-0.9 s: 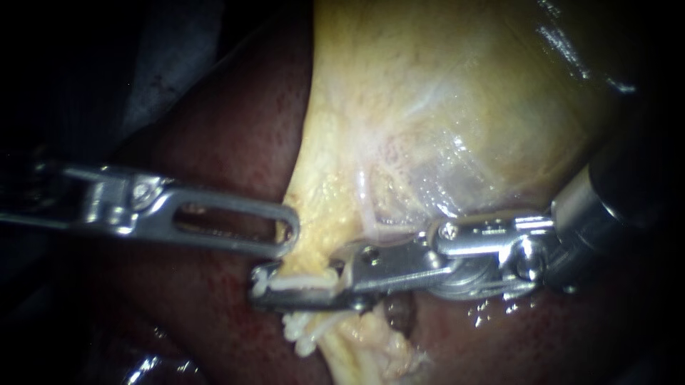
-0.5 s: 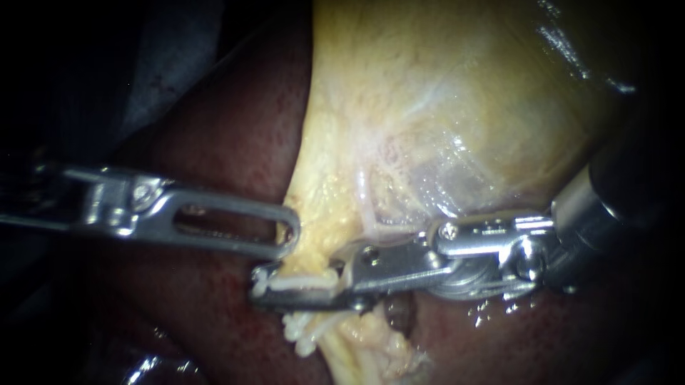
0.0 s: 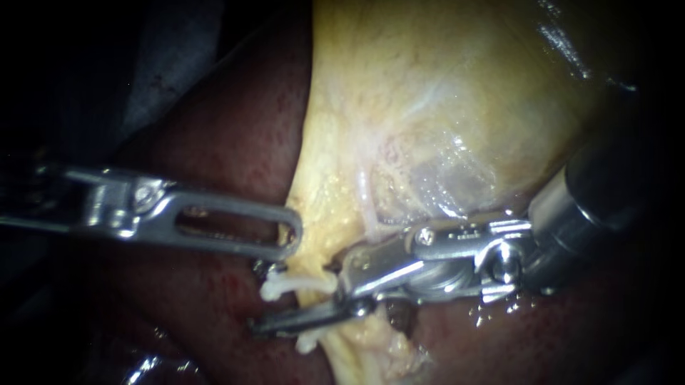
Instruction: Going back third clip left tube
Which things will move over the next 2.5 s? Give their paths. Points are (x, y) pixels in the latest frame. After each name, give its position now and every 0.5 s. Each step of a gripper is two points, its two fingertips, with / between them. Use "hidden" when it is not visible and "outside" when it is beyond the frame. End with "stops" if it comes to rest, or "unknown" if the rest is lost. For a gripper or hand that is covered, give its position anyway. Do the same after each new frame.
white surgical clip: (299, 283) (302, 281) (302, 279) (302, 279) (307, 280) (340, 285)
white surgical clip: (320, 313) (325, 310) (325, 307) (325, 305) (330, 306) (354, 311)
white surgical clip: (330, 327) (334, 325) (336, 323) (336, 322) (341, 324) (361, 330)
yellow gallbladder with tubes: (443, 137) (445, 136) (446, 135) (447, 135) (449, 135) (462, 137)
left gripper: (302, 230)/(295, 236) (302, 229)/(295, 236) (299, 224)/(293, 231) (298, 220)/(291, 228) (304, 223)/(298, 229) (347, 231)/(340, 236)
right gripper: (257, 265)/(252, 328) (273, 265)/(270, 329) (342, 249)/(344, 318) (449, 203)/(459, 280) (505, 161)/(518, 240) (514, 154)/(528, 232)

